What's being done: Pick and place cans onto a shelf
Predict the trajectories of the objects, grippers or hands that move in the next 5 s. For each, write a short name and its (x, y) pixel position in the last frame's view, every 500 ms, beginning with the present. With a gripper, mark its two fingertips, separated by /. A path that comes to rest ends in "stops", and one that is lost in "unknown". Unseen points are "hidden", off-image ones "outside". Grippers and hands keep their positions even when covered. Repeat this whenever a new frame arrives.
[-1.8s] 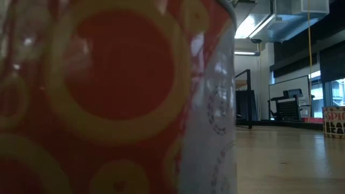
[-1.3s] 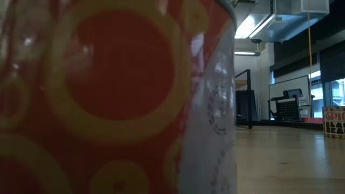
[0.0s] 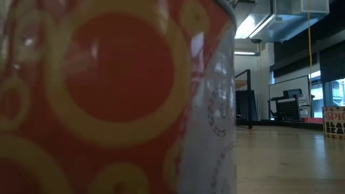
orange spicy black bean can: (335, 122) (335, 122) (335, 122) (335, 122) (335, 122) (335, 122) (335, 122) (331, 122) (311, 90) hidden hidden
right gripper: outside outside outside (333, 79)/(341, 77) (330, 95)/(335, 94) (330, 103)/(335, 102) (327, 108)/(334, 108) (324, 111)/(330, 110) (309, 79)/(315, 79) (280, 52)/(286, 52) (248, 53)/(253, 53)

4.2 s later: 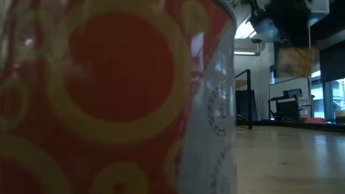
right gripper: (298, 52)/(303, 52) (265, 53)/(271, 53) (233, 53)/(238, 54) (207, 56)/(211, 57) (204, 67)/(208, 68) (204, 70)/(207, 71) (204, 70)/(207, 70) (204, 69)/(208, 70) (204, 68)/(208, 69) outside outside

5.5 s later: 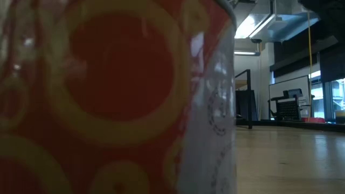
red can with yellow rings: (116, 97) (116, 97) (116, 97) (116, 97) (116, 97) (116, 97) (116, 97) (116, 97) (116, 97) (132, 97) (159, 97)

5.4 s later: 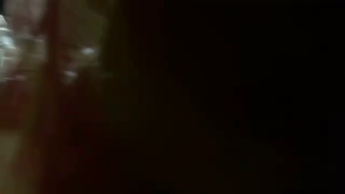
red can with yellow rings: (181, 97) (187, 83) (194, 70) (190, 31) (193, 13) (196, 6) (199, 30) (200, 65) (198, 69) (197, 71) (196, 71)
left gripper: outside outside outside (155, 15)/(163, 11) outside outside (189, 24)/(192, 22) (192, 58)/(195, 56) (193, 59)/(196, 57) (194, 60)/(197, 58) outside

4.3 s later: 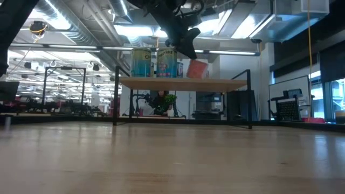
red can with yellow rings: (197, 71) (196, 71) (195, 71) (195, 72) (195, 72) (195, 72) (204, 72) (218, 72) (226, 74) stops
right gripper: outside outside outside outside (193, 52)/(196, 54) (196, 63)/(199, 64) (207, 65)/(211, 65) (222, 65)/(225, 65) (231, 68)/(234, 68) (226, 56)/(229, 56) (232, 52)/(235, 53)

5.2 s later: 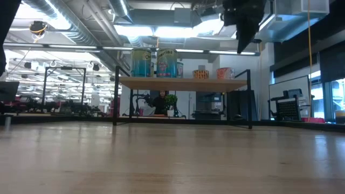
right gripper: (237, 53)/(240, 54) (229, 70)/(232, 70) (228, 65)/(231, 66) (227, 61)/(230, 63) outside outside outside outside outside outside outside

